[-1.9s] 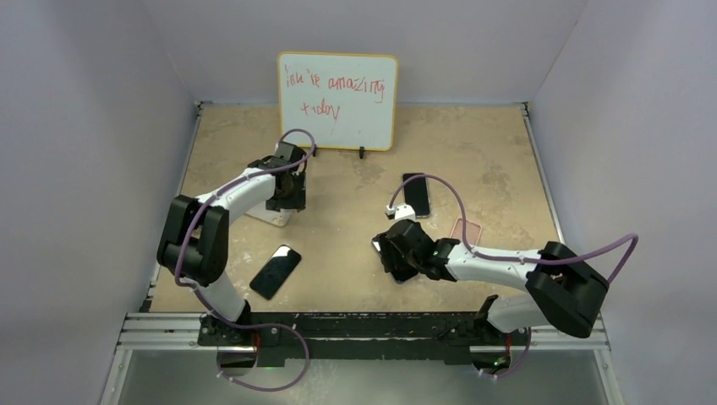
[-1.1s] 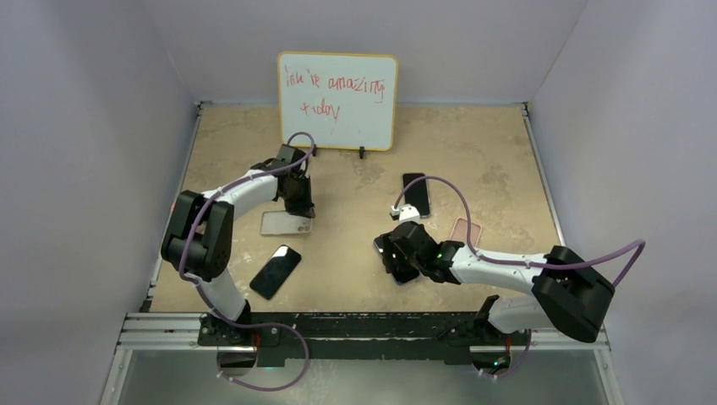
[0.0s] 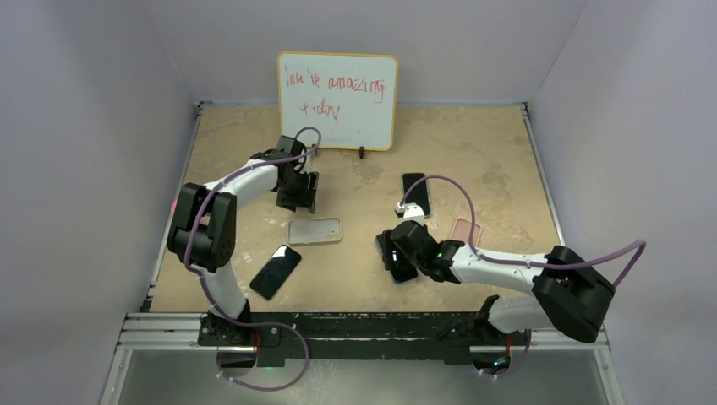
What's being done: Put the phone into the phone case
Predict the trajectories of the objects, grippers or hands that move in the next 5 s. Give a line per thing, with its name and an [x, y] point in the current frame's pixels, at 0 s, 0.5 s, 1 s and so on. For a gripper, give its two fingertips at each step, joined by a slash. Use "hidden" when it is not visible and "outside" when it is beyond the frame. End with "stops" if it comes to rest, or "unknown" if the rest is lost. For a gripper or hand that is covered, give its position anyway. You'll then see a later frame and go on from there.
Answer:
clear phone case: [315, 232] [315, 232] [315, 232] [332, 245] [349, 260] [361, 265] stops
black phone: [397, 258] [398, 260] [399, 262] [399, 262] [400, 263] [393, 259] [373, 255] [365, 255] [361, 260] stops
robot's left gripper: [297, 209]/[314, 211] [307, 210]/[323, 216] [313, 217]/[321, 220] [319, 218]/[320, 218] [333, 257]/[334, 257] [343, 250]/[354, 245] [301, 215]/[329, 212] [295, 229]/[323, 228] [293, 233]/[321, 232] [295, 234]/[322, 233] [301, 240]/[326, 239]
robot's right gripper: [385, 257]/[408, 253] [385, 259]/[407, 255] [386, 262]/[408, 258] [387, 263]/[409, 259] [390, 264]/[412, 262] [381, 258]/[402, 259] [364, 252]/[384, 257] [348, 252]/[368, 257] [347, 258]/[369, 261] stops

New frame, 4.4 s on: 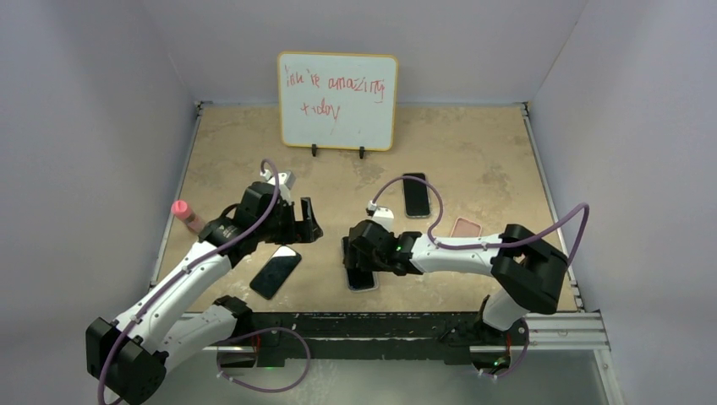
robot's left gripper: [294, 233]/[321, 232] [300, 241]/[325, 239] [315, 253]/[333, 250] [330, 262]/[344, 258] [351, 264]/[359, 262] [354, 265]/[360, 263] [353, 267]/[362, 265] [357, 266]/[359, 266] [356, 268]/[358, 267] [350, 273]/[358, 270] [359, 280]/[361, 279]
robot's right gripper: [347, 260]/[370, 262] [347, 258]/[374, 260] [361, 255]/[378, 255] [375, 258]/[386, 259] [373, 255]/[380, 256] [373, 256]/[377, 257] [378, 258]/[384, 260] [379, 264]/[384, 265] [378, 263]/[382, 265] [386, 271]/[392, 273] [383, 278]/[387, 279]

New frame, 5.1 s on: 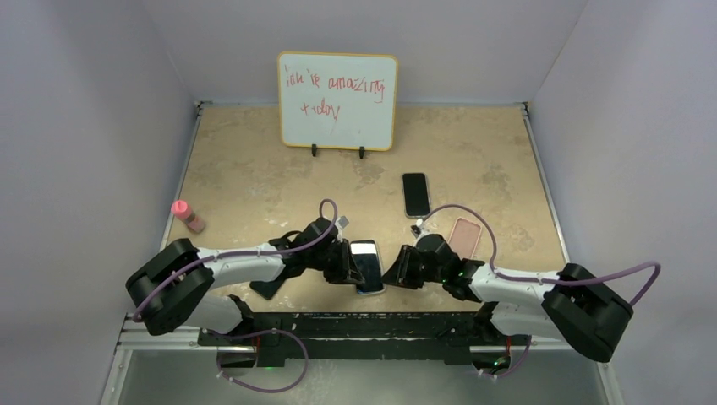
robot's left gripper: [363, 281]/[364, 281] [361, 283]/[367, 282] [349, 282]/[355, 281] [354, 286]/[355, 285] [345, 275]/[352, 273] [339, 265]/[346, 263] [340, 266]/[344, 265] [340, 260]/[347, 258] [342, 267]/[347, 266] [342, 268]/[344, 267] [339, 272]/[342, 271]
robot's right gripper: [380, 280]/[384, 281] [377, 283]/[380, 284] [378, 285]/[381, 286] [375, 287]/[378, 288] [374, 282]/[385, 285] [371, 267]/[386, 271] [357, 262]/[373, 268] [359, 260]/[373, 267] [360, 259]/[379, 265] [354, 256]/[367, 263] [354, 263]/[357, 265]

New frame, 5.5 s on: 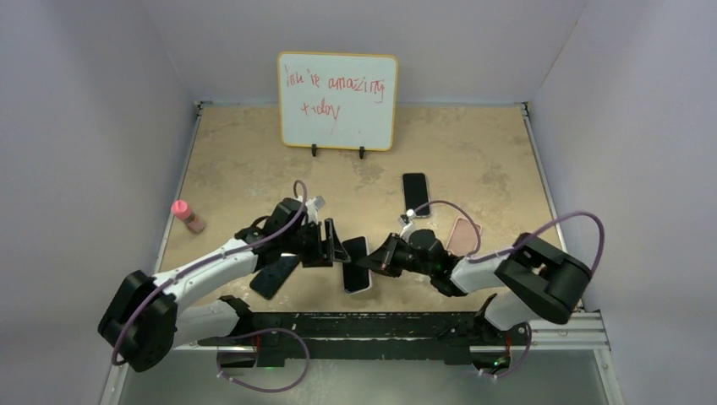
clear phone case: [356, 265] [362, 245] [363, 241] [362, 243] [363, 246] [362, 246] [360, 242] [361, 242] [362, 243] [363, 224] [366, 213]
black phone: [356, 265] [362, 245] [363, 241] [362, 243] [363, 246] [362, 246] [360, 242] [361, 242] [362, 243] [363, 224] [366, 214]
robot's left gripper: [333, 262]/[349, 259] [338, 228]/[359, 229] [348, 219]/[361, 224] [354, 215]/[359, 220] [353, 215]/[354, 216] [350, 214]/[353, 215] [351, 210]/[353, 211] [351, 212]/[351, 212] [352, 213]/[354, 213] [354, 223]/[354, 223] [352, 228]/[355, 228]
robot's right gripper: [359, 263]/[359, 263] [370, 243]/[371, 243] [369, 239]/[369, 239] [368, 242]/[367, 242] [368, 245]/[368, 245] [367, 244]/[367, 244] [365, 241]/[365, 241] [368, 241]/[367, 241] [365, 240]/[365, 240] [365, 223]/[365, 223] [369, 213]/[369, 213]

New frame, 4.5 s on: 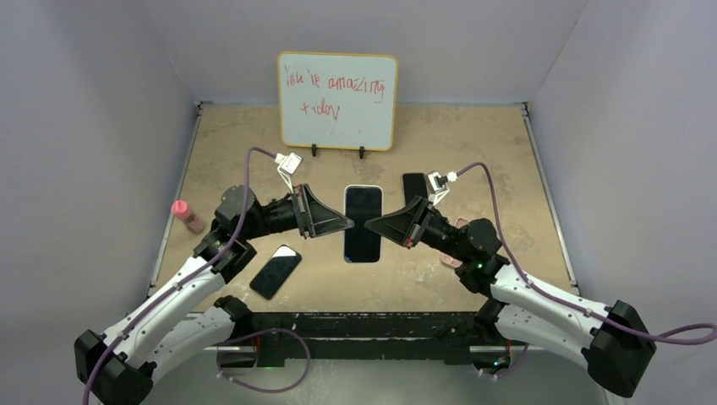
clear phone case: [363, 224] [366, 213] [366, 213] [364, 219] [363, 230] [363, 239] [363, 241] [364, 238] [359, 208] [364, 207] [367, 208]
black phone: [363, 224] [366, 214] [366, 214] [364, 220] [363, 231] [363, 239] [363, 241] [364, 238] [359, 208] [363, 207] [366, 208]
robot's left gripper: [354, 223]/[354, 223] [352, 228]/[355, 228] [351, 237]/[352, 237] [345, 227]/[350, 228] [347, 209]/[353, 210] [349, 211]/[353, 212] [350, 215]/[352, 215] [315, 214]/[340, 218] [292, 223]/[322, 232] stops
robot's right gripper: [365, 223]/[365, 223] [369, 212]/[369, 212] [370, 212]/[370, 212] [366, 220]/[366, 219] [365, 230]/[365, 230] [365, 238]/[365, 238] [365, 240]/[365, 240] [367, 238]/[368, 238] [362, 204]/[363, 205] [363, 202]/[367, 203] [374, 195]/[391, 201]

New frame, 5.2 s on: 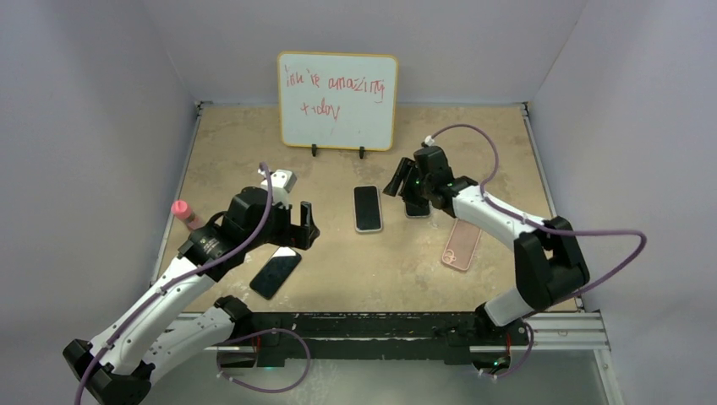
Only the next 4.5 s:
pink phone case: [462, 244] [462, 244] [462, 244] [461, 241] [447, 239] [415, 251] [388, 276] [382, 290] stops
robot's left gripper: [287, 223]/[318, 232] [286, 223]/[317, 232] [285, 224]/[317, 232] [285, 224]/[317, 232] [287, 225]/[318, 233] [286, 230]/[318, 235] [280, 224]/[313, 225] [279, 235]/[312, 231] [270, 256]/[296, 236] [258, 263]/[284, 240]
robot's right gripper: [386, 191]/[404, 198] [429, 216]/[444, 222] [441, 231]/[453, 235] [448, 232]/[454, 234] [438, 229]/[438, 229] [399, 239]/[399, 239] [376, 287]/[376, 287] [371, 293]/[371, 293] [369, 297]/[369, 273] [363, 297]/[368, 265]

